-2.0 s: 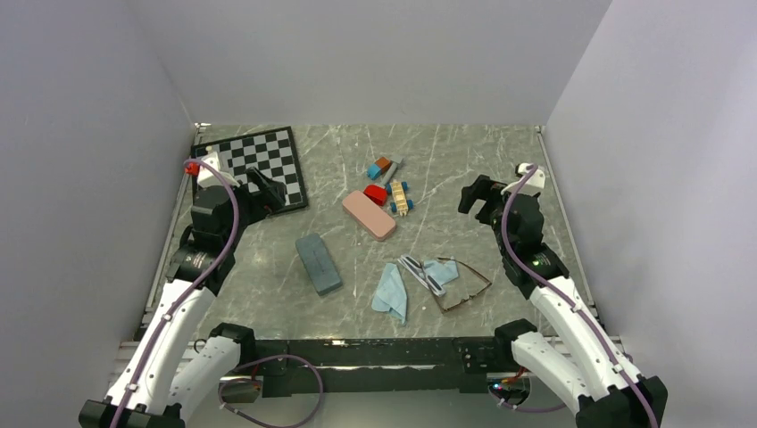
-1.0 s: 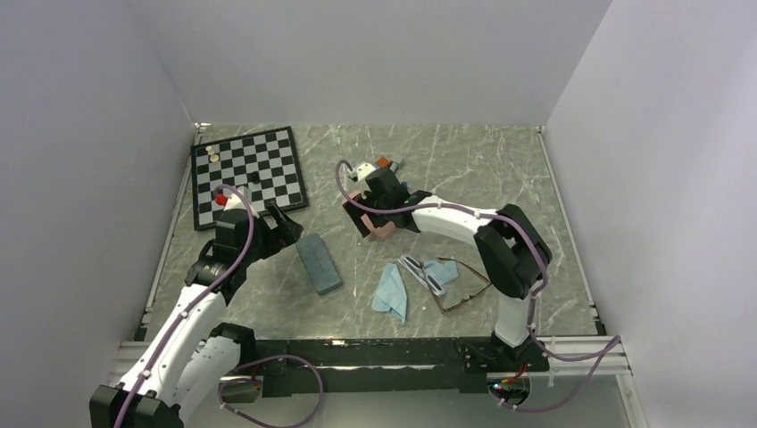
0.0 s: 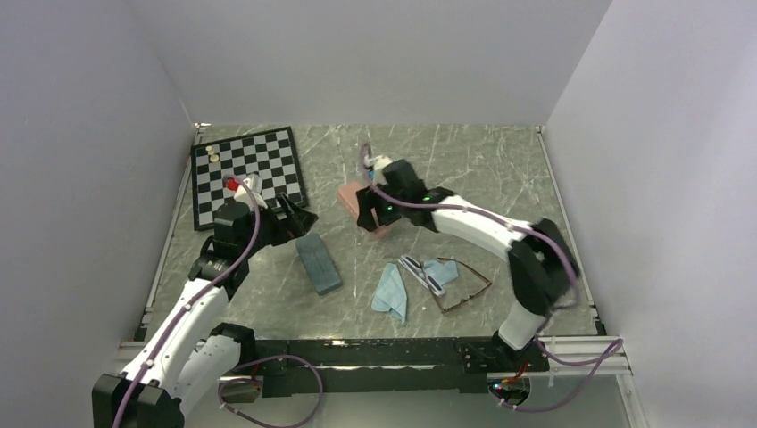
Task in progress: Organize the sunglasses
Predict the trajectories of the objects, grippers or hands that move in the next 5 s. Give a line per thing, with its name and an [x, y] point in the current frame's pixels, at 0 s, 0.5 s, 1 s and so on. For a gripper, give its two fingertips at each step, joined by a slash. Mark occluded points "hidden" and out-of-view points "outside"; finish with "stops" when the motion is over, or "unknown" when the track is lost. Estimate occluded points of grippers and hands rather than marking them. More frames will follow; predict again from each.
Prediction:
pink glasses case: [364, 209] [361, 199] [358, 196] [355, 197] [355, 194] [357, 187] [357, 180] [355, 174] [352, 179] [360, 202] [357, 207]
robot's left gripper: [291, 223]/[315, 215] [331, 183]/[341, 200] [348, 183]/[355, 207] [359, 181]/[363, 203] [357, 181]/[361, 205] [358, 185]/[361, 201] [342, 169]/[359, 173] [334, 177]/[356, 176] [328, 197]/[355, 205] [289, 203]/[318, 201] [315, 212]/[335, 202]
robot's right gripper: [361, 221]/[381, 211] [366, 211]/[374, 199] [363, 214]/[366, 201] [361, 218]/[363, 205] [361, 215]/[364, 202] [361, 214]/[365, 200] [365, 189]/[380, 178] [363, 190]/[384, 178] [363, 198]/[378, 174] [375, 214]/[383, 186] [369, 216]/[377, 189]

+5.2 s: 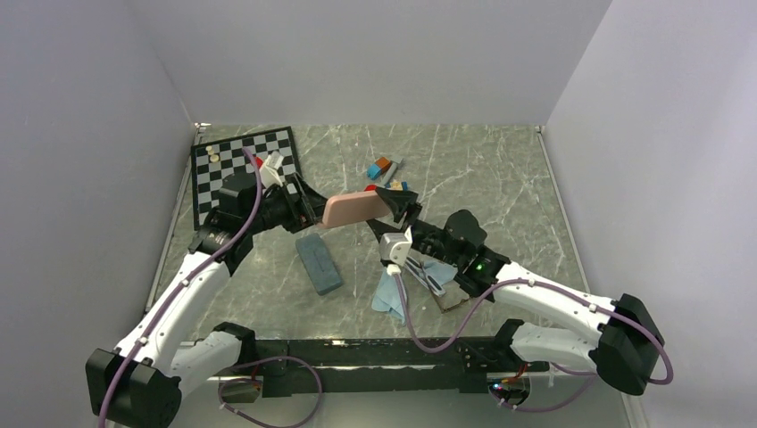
pink glasses case: [356, 208] [346, 203] [339, 185] [339, 190] [345, 193] [362, 209] [371, 226] [362, 219] stops
robot's left gripper: [325, 216]/[340, 207] [327, 201]/[329, 200] [316, 177]/[319, 178] [318, 182]/[322, 183] [305, 181]/[337, 187] [283, 220]/[312, 220] [276, 260]/[305, 251] stops
robot's right gripper: [366, 217]/[374, 191] [359, 221]/[374, 185] [357, 178]/[388, 171] [352, 186]/[382, 195] [357, 193]/[358, 193] [373, 192]/[375, 190] [363, 212]/[363, 210] [352, 204]/[352, 201] [351, 201]/[352, 195] [353, 201]/[355, 190] [357, 191]/[377, 164]

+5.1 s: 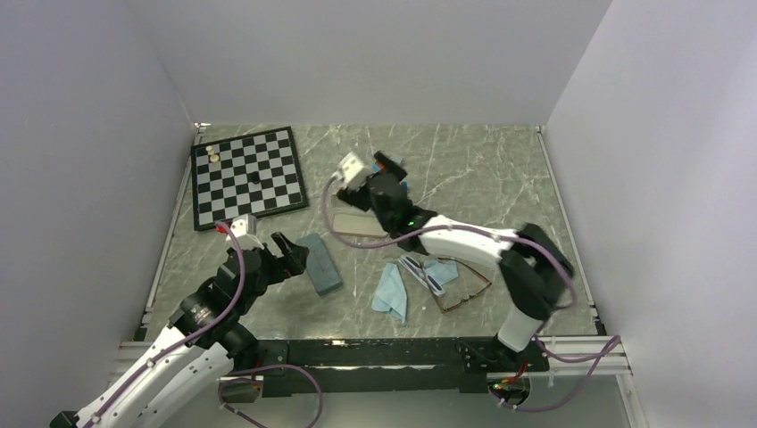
light blue cleaning cloth: [390, 293] [390, 293] [390, 293] [368, 292] [347, 289] [371, 285] [371, 285] [371, 285] [371, 285] [380, 293] [385, 298]
robot's left gripper: [277, 256]/[306, 248] [299, 257]/[329, 255] [302, 260]/[331, 259] [298, 260]/[328, 259] [283, 253]/[313, 249] [303, 263]/[332, 262] [305, 266]/[335, 266] [295, 265]/[325, 262] [284, 266]/[315, 260] [317, 277]/[344, 279] [340, 300]/[359, 305]
robot's right gripper: [360, 183]/[385, 159] [377, 247]/[410, 234] [392, 316]/[414, 303] [391, 305]/[392, 304] [364, 278]/[369, 277] [391, 287]/[415, 284] [385, 302]/[400, 300] [385, 304]/[396, 303] [390, 303]/[391, 303] [408, 312]/[408, 312] [404, 321]/[404, 321]

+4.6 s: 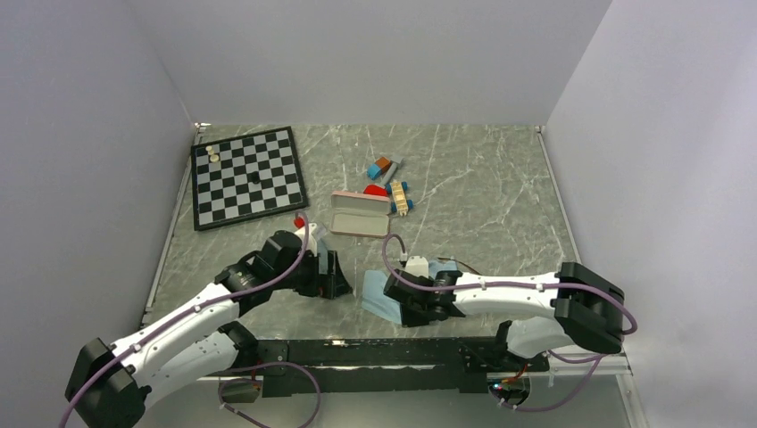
light blue cleaning cloth: [383, 297] [386, 299] [386, 300] [387, 300] [387, 300] [384, 294] [374, 299] [375, 288] [380, 269] stops
robot's left gripper: [325, 285]/[351, 289] [346, 306]/[360, 310] [361, 301]/[370, 304] [362, 306]/[371, 309] [369, 310]/[370, 310] [364, 300]/[364, 300] [358, 284]/[358, 284] [357, 277]/[357, 277] [368, 243]/[368, 243] [369, 245]/[369, 245] [360, 257]/[360, 257]
robot's right gripper: [406, 321]/[406, 321] [404, 324]/[404, 324] [402, 324]/[402, 324] [403, 324]/[403, 324] [402, 323]/[402, 323] [399, 320]/[399, 320] [382, 312]/[382, 312] [390, 300]/[390, 300] [406, 268]/[406, 268] [403, 266]/[403, 266] [395, 278]/[395, 278]

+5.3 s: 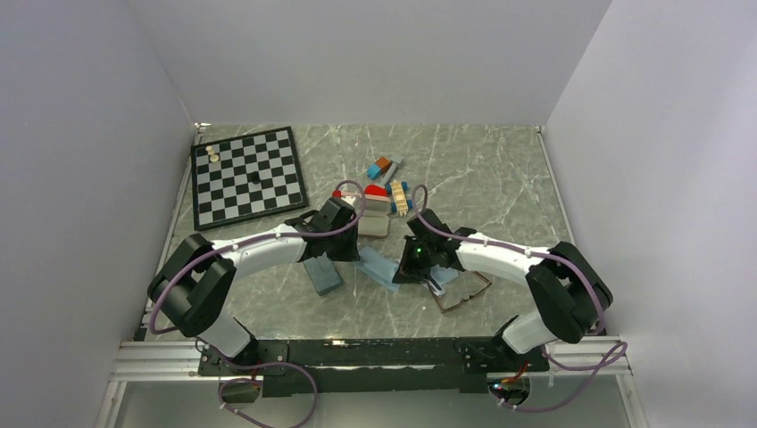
robot's right gripper: [394, 279]/[394, 279] [393, 284]/[393, 284] [390, 284]/[394, 286] [393, 276]/[405, 280] [395, 275]/[405, 278] [395, 275]/[405, 278] [399, 279]/[410, 281] [397, 279]/[407, 281] stops

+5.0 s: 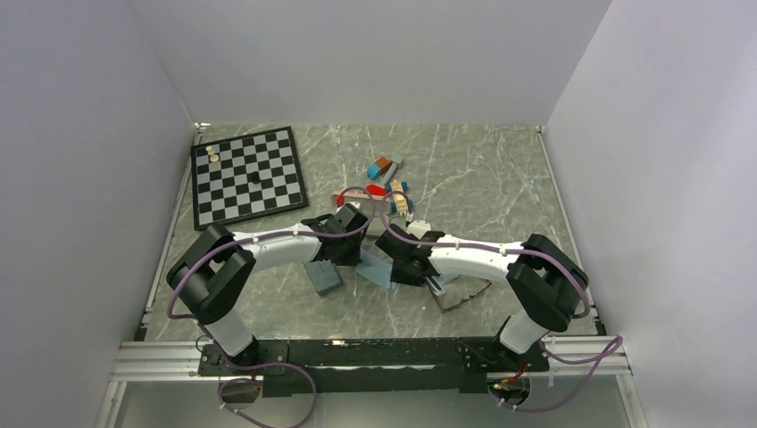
light blue cleaning cloth: [376, 268] [376, 269] [375, 270] [369, 254] [364, 234] [362, 222] stops
robot's left gripper: [356, 263]/[356, 263] [356, 263]/[356, 263] [354, 264]/[354, 264] [349, 258]/[349, 258] [341, 233]/[341, 233] [338, 217]/[338, 217] [340, 220]/[340, 220] [340, 224]/[340, 224] stops
robot's right gripper: [397, 279]/[405, 280] [392, 278]/[399, 279] [395, 277]/[395, 277] [390, 265]/[390, 265] [379, 231]/[379, 231] [378, 220]/[378, 220] [379, 223]/[379, 223] [380, 222]/[380, 222] [380, 224]/[380, 224] [382, 224]/[383, 224] [383, 222]/[387, 223]

